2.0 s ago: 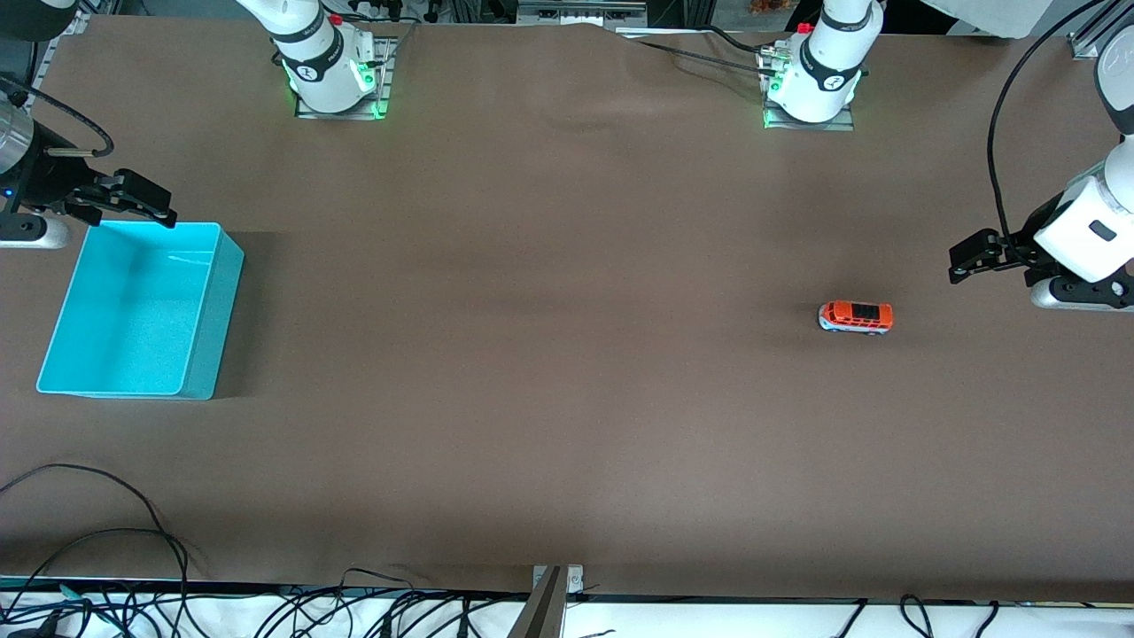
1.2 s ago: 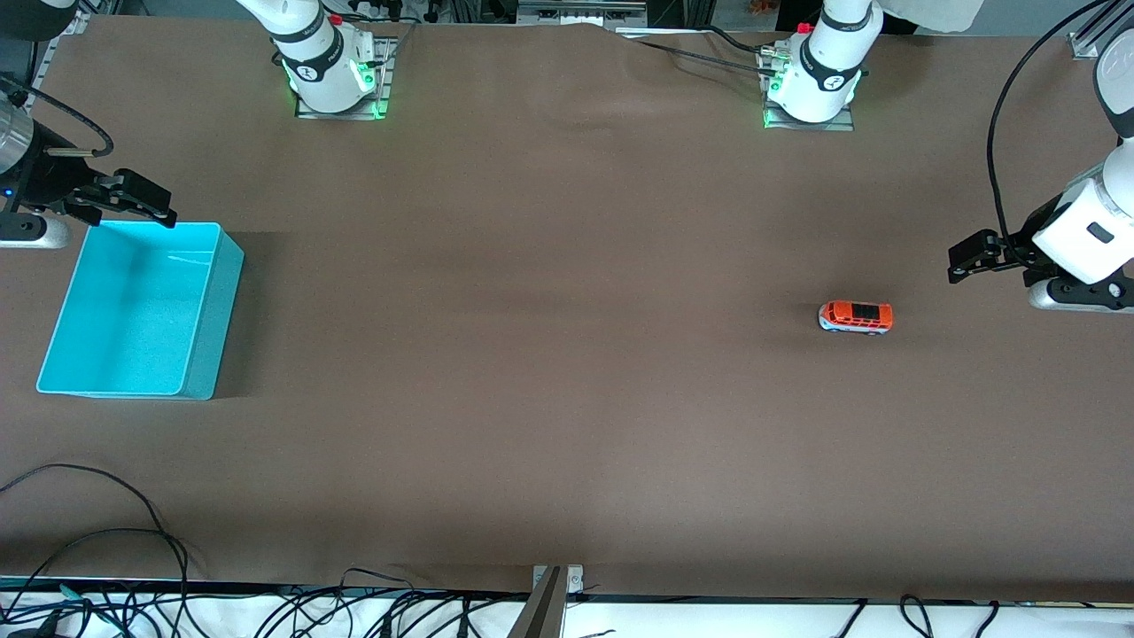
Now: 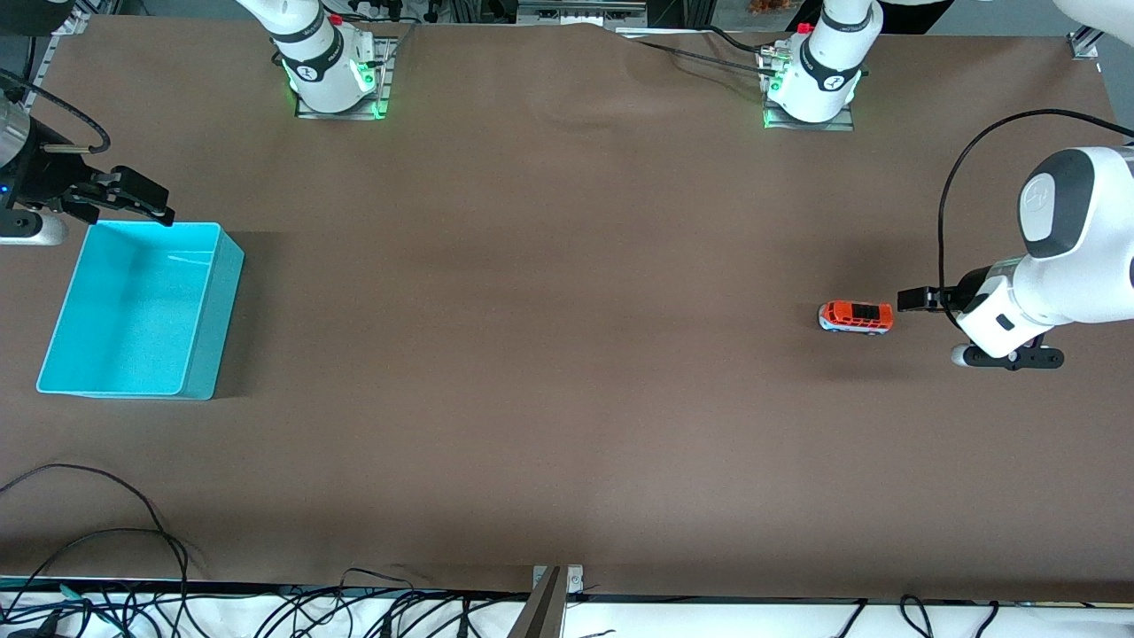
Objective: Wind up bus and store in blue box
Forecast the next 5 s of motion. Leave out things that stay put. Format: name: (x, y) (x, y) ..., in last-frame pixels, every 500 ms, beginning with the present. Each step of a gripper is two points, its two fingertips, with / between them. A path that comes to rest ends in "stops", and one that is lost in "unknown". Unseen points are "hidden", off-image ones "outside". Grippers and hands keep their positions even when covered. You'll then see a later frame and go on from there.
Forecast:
orange toy bus: (856, 317) (856, 317) (856, 317) (856, 317) (856, 318) (856, 319) (861, 319) (881, 319) (900, 319) (916, 319) (925, 321)
robot's left gripper: (902, 305)/(957, 306) (891, 314)/(937, 286) (877, 335)/(896, 290) (861, 337)/(868, 292) (855, 334)/(855, 302) (856, 331)/(855, 307) (860, 331)/(859, 307) (883, 331)/(883, 307) (900, 331)/(901, 308) (919, 332)/(920, 308) (929, 332)/(929, 309)

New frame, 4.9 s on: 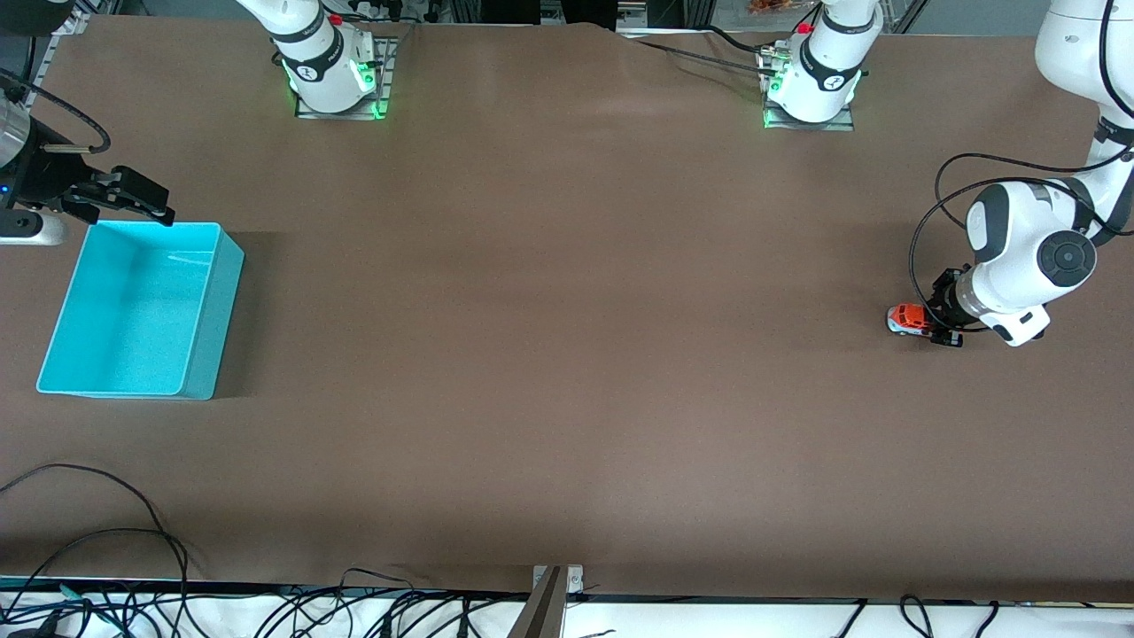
orange toy bus: (923, 321) (931, 321) (930, 319) (905, 315) (849, 308) (782, 300) (718, 291) (679, 287) stops
robot's left gripper: (925, 332)/(926, 309) (936, 332)/(936, 309) (931, 336)/(933, 302) (960, 355)/(962, 309) (985, 360)/(995, 311) (1027, 343)/(1070, 300) (1029, 318)/(1092, 288) (1023, 315)/(1086, 286) (1019, 314)/(1081, 286) (1011, 314)/(1074, 287) (1006, 314)/(1070, 287)

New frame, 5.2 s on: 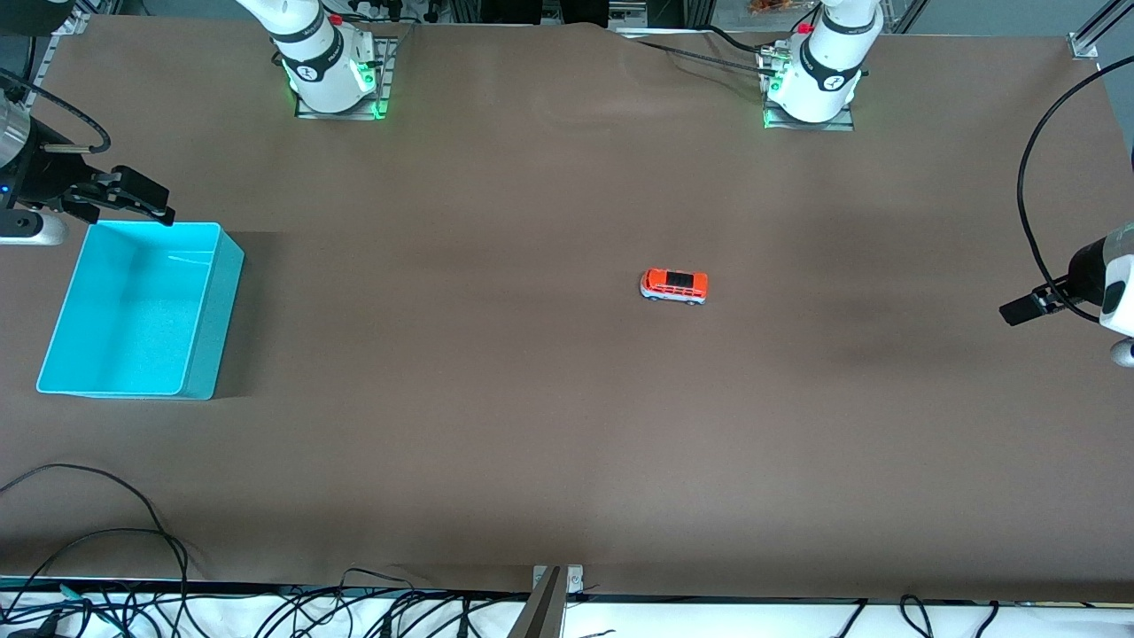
robot's left gripper: (1006, 314)/(1069, 287) (1006, 314)/(1069, 287) (1005, 314)/(1069, 287) (991, 314)/(1051, 286) (985, 312)/(1043, 283) (982, 312)/(1039, 283) (968, 308)/(1027, 288) (970, 306)/(1033, 289) (954, 296)/(1020, 281) (960, 281)/(1027, 271) (954, 280)/(1021, 270)
robot's right gripper: (99, 217)/(168, 220) (100, 216)/(169, 218) (101, 215)/(170, 218) (115, 215)/(183, 219) (178, 213)/(245, 222) (281, 209)/(344, 225) (402, 217)/(458, 239) (515, 253)/(563, 279) (578, 257)/(615, 289) (613, 270)/(635, 309) (636, 290)/(647, 330)

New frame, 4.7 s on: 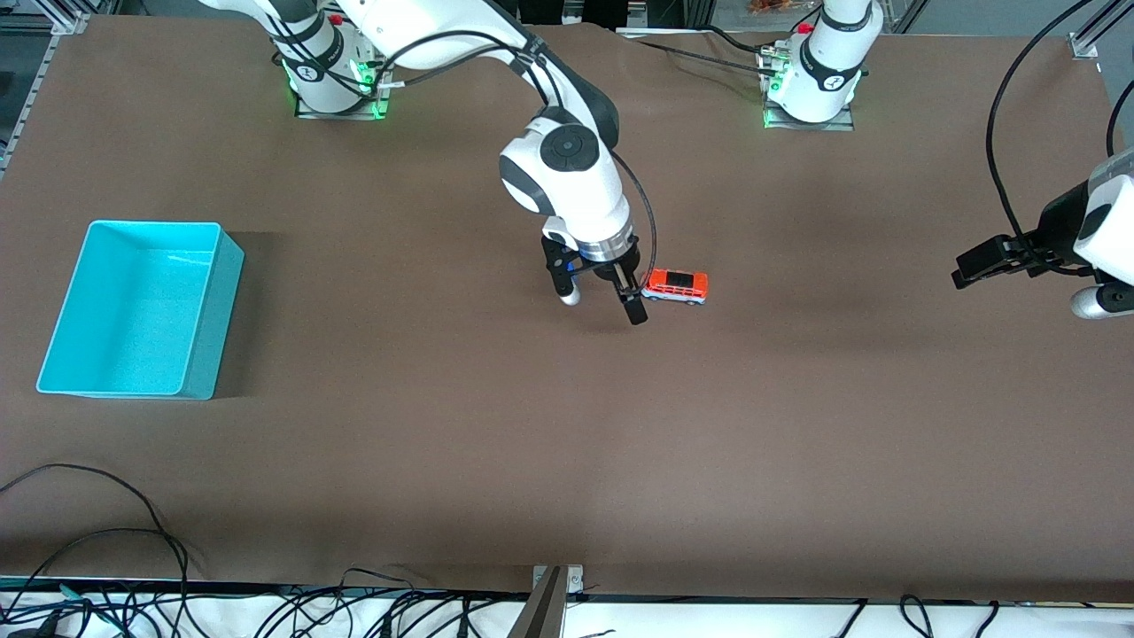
orange toy bus: (673, 287) (673, 287) (673, 287) (673, 287) (673, 287) (673, 287) (675, 282) (674, 277) (662, 278) (650, 278) (634, 283)
robot's right gripper: (623, 281)/(639, 321) (646, 280)/(656, 320) (663, 256)/(671, 295) (666, 249)/(672, 288) (660, 253)/(665, 292) (658, 258)/(663, 296) (660, 268)/(663, 291) (660, 269)/(663, 291) (641, 270)/(645, 293) (632, 269)/(636, 293) (612, 277)/(617, 303)

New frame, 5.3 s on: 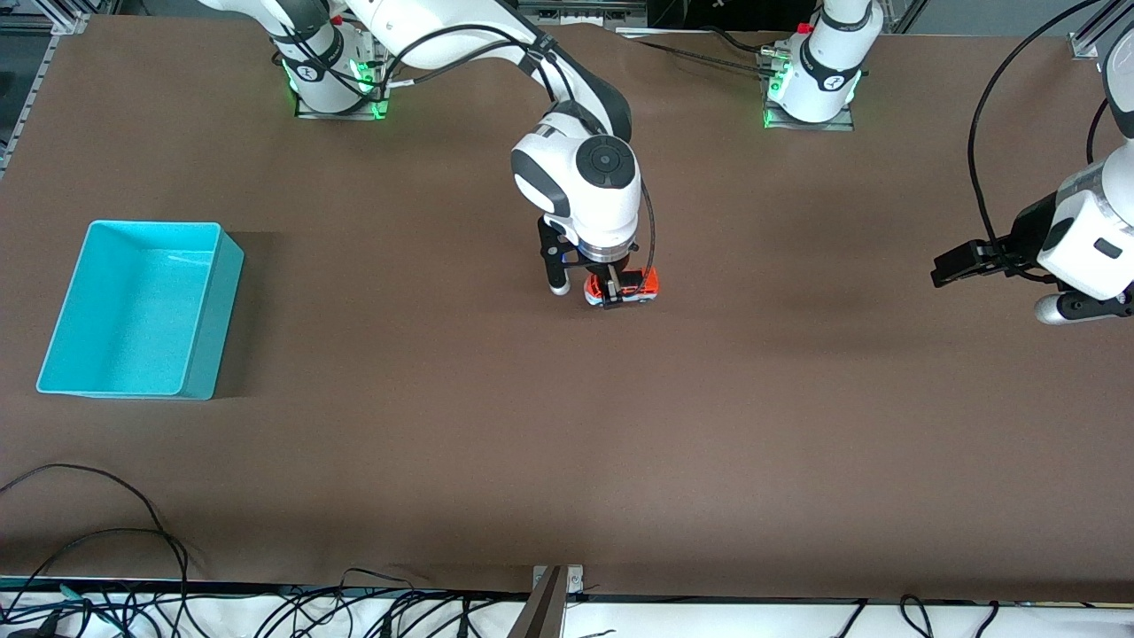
orange toy bus: (622, 287) (587, 289) (553, 291) (489, 299) (386, 314) (317, 295) (248, 277) (184, 246) (132, 231) (110, 235) (102, 247)
robot's right gripper: (600, 277)/(607, 303) (577, 272)/(586, 299) (529, 282)/(540, 311) (462, 292)/(475, 323) (358, 308)/(373, 339) (289, 306)/(307, 337) (213, 290)/(237, 317) (156, 254)/(183, 278) (97, 242)/(128, 260) (90, 254)/(123, 269) (81, 263)/(114, 273)

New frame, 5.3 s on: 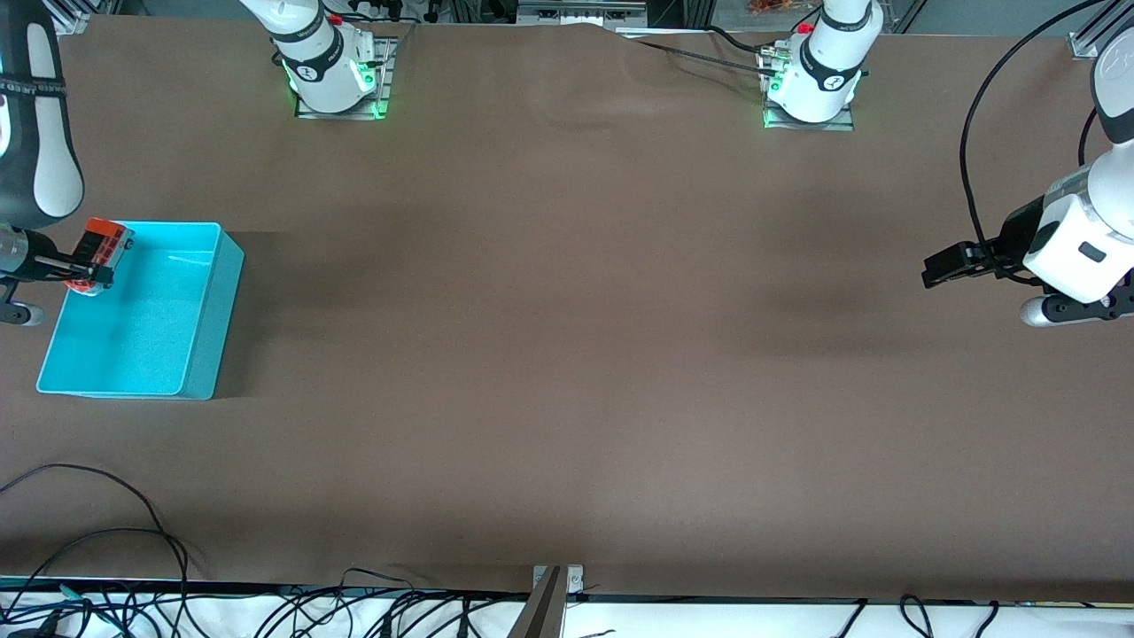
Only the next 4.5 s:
orange toy bus: (97, 255) (114, 268) (130, 279) (141, 284) stops
robot's right gripper: (73, 268)/(106, 276) (97, 282)/(129, 287) (108, 289)/(139, 294) (122, 295)/(152, 299) (121, 295)/(154, 300) (109, 299)/(159, 306) (80, 278)/(134, 288) (42, 242)/(103, 254) (33, 222)/(91, 238) (35, 209)/(99, 220)

